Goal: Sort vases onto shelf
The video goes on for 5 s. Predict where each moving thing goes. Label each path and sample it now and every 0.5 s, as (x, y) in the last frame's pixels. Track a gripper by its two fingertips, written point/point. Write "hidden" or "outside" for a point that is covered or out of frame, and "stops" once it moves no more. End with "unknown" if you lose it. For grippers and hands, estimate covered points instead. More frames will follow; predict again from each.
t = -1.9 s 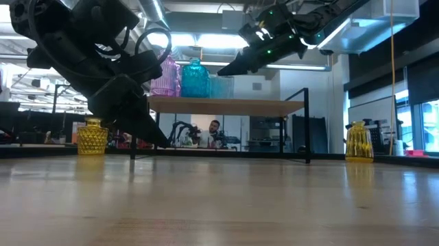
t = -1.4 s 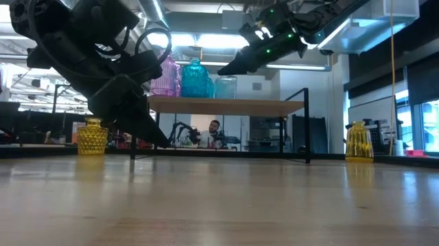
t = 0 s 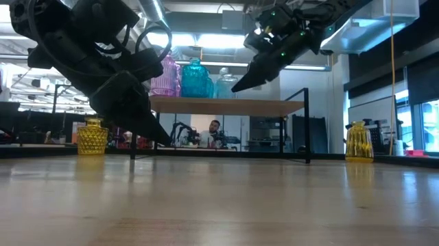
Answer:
robot's left gripper: (170, 143)/(171, 144) (170, 143)/(171, 144) (170, 143)/(171, 144) (170, 143)/(171, 144) (170, 143)/(171, 144) (170, 143)/(171, 143) (170, 143)/(171, 143) (171, 143)/(171, 143) (175, 131)/(175, 130) (102, 56)/(99, 47) outside
robot's right gripper: (235, 89)/(236, 89) (238, 92)/(239, 90) (241, 94)/(243, 91) (237, 86)/(239, 84) (239, 89)/(242, 86) (232, 84)/(233, 83) (235, 85)/(237, 83) (238, 83)/(240, 81) (257, 72)/(251, 73) (313, 103)/(297, 103) (309, 110)/(295, 109)

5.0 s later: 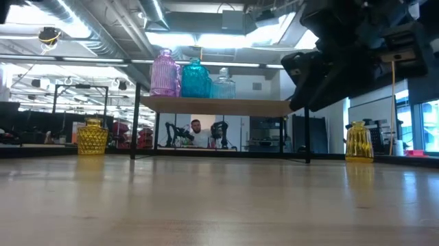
clear ribbed glass vase: hidden hidden hidden hidden hidden hidden (120, 98) (160, 119) (180, 128) (177, 132) (175, 135)
robot's left gripper: outside outside outside outside outside outside (68, 72)/(67, 70) (160, 96)/(159, 96) (180, 105)/(178, 104) (182, 103)/(178, 103) (156, 70)/(150, 66)
robot's right gripper: (309, 110)/(295, 109) (305, 107)/(292, 108) (312, 113)/(299, 114) (312, 113)/(299, 114) (310, 115)/(298, 115) (309, 115)/(297, 115) (307, 126)/(296, 124) (296, 128)/(289, 125) (297, 140)/(291, 136) (291, 133)/(283, 129) (269, 108)/(262, 107)

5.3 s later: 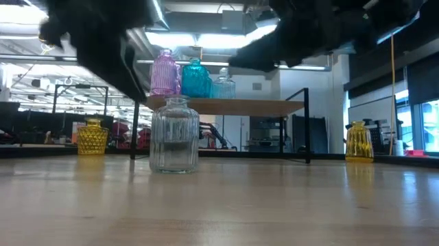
clear ribbed glass vase: (175, 135) (175, 135) (175, 135) (175, 135) (174, 135) (182, 123) (197, 104) (212, 86) (226, 69) (225, 73) (223, 76)
robot's left gripper: (145, 100)/(141, 99) (154, 124)/(152, 123) stops
robot's right gripper: (239, 56)/(231, 65) (182, 73)/(183, 81) (168, 85)/(171, 93) (167, 93)/(170, 100) (164, 100)/(165, 106) (165, 101)/(165, 106) (187, 83)/(186, 86) (218, 32)/(220, 33) (223, 49)/(226, 50) (218, 58)/(221, 59) (218, 57)/(222, 59)

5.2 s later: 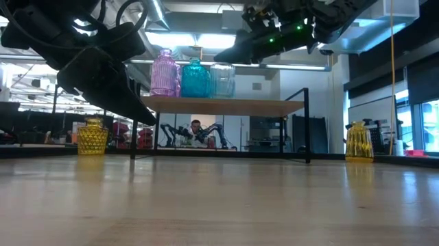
robot's right gripper: (219, 58)/(222, 59) (218, 61)/(222, 63) (218, 62)/(224, 64) (219, 58)/(226, 59) (250, 13)/(255, 14) (333, 51)/(337, 52) (348, 77)/(357, 73) (355, 116)/(364, 113) (352, 122)/(361, 120) (354, 130)/(363, 128) (359, 129)/(361, 129)

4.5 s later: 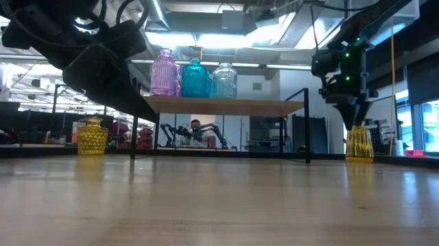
yellow ribbed glass vase: (359, 142) (360, 142) (359, 133) (346, 105) (333, 85) (332, 89) (332, 103) (332, 136) (329, 137) stops
robot's right gripper: (354, 130)/(363, 128) (359, 129)/(361, 129) (361, 119)/(361, 119) (355, 89)/(355, 89) (344, 67)/(344, 67) (362, 51)/(362, 51) (342, 80)/(342, 80) (335, 111)/(335, 111) (342, 96)/(333, 99) (349, 78)/(340, 82) (349, 98)/(340, 101)

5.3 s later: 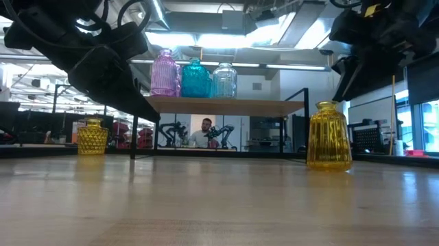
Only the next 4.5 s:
yellow ribbed glass vase: (329, 137) (329, 137) (329, 137) (329, 137) (329, 137) (327, 137) (326, 137) (324, 137) (304, 90) (287, 53)
robot's right gripper: (347, 100)/(339, 102) (335, 97)/(330, 99) (335, 98)/(328, 98) (340, 103)/(328, 104) (332, 107)/(320, 110) (323, 110)/(313, 114) (319, 111)/(314, 113) (316, 111)/(313, 112) (300, 80)/(297, 82) (281, 17)/(281, 21)

